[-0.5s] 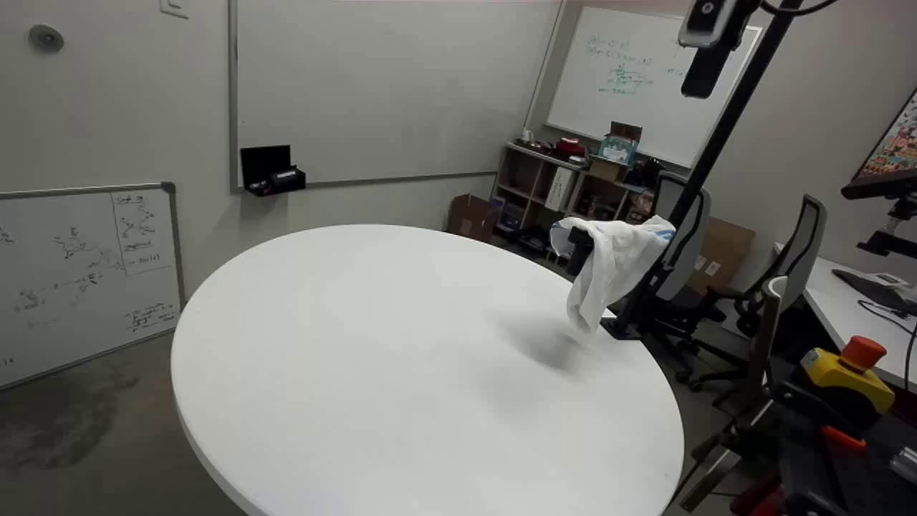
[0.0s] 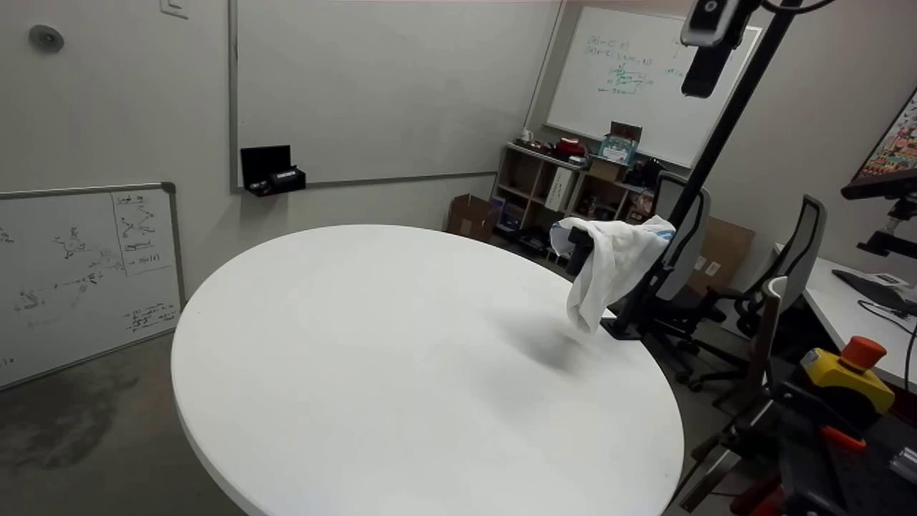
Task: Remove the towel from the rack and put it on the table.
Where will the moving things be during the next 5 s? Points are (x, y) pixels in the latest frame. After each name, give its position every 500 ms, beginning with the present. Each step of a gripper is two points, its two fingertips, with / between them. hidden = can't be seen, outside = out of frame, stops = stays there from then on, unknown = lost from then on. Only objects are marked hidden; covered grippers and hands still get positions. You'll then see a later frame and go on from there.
gripper: (693, 93)/(695, 47) (680, 94)/(666, 56) (681, 113)/(652, 89) (667, 152)/(630, 137) (666, 184)/(625, 176) (657, 206)/(614, 200) (634, 213)/(592, 209) (618, 218)/(576, 215) (619, 230)/(580, 229) (598, 228)/(584, 228) (594, 228)/(590, 228)

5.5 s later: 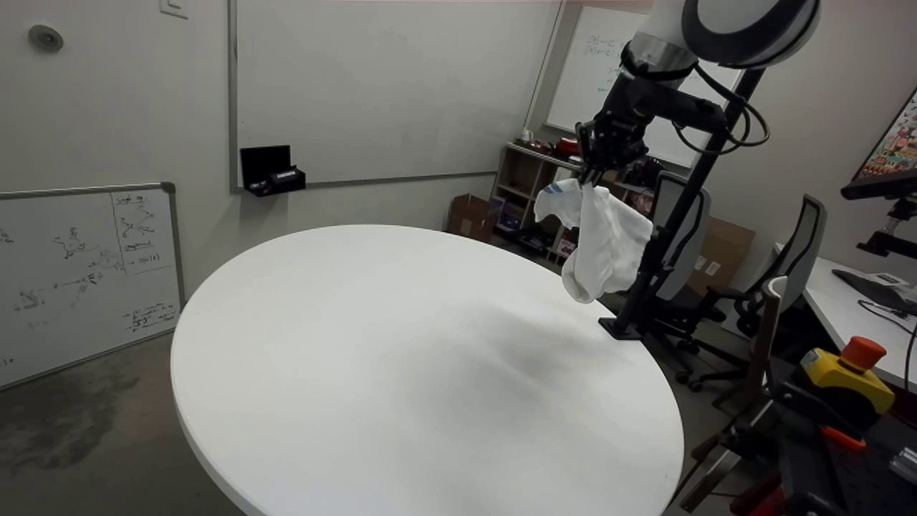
white towel with blue stripes: (598, 234) (548, 197) (544, 193) (548, 251) (542, 289) (536, 328) (529, 363) (522, 377) (516, 390) (510, 401) (510, 401)
gripper: (585, 187)/(582, 186) (570, 129)/(566, 128) (560, 115)/(557, 113) (565, 168)/(561, 167) (555, 234)/(552, 234) (541, 268)/(537, 269) (543, 288)/(533, 291) (551, 279)/(518, 289) (568, 269)/(521, 276) (588, 242)/(540, 243) (591, 236)/(544, 236)

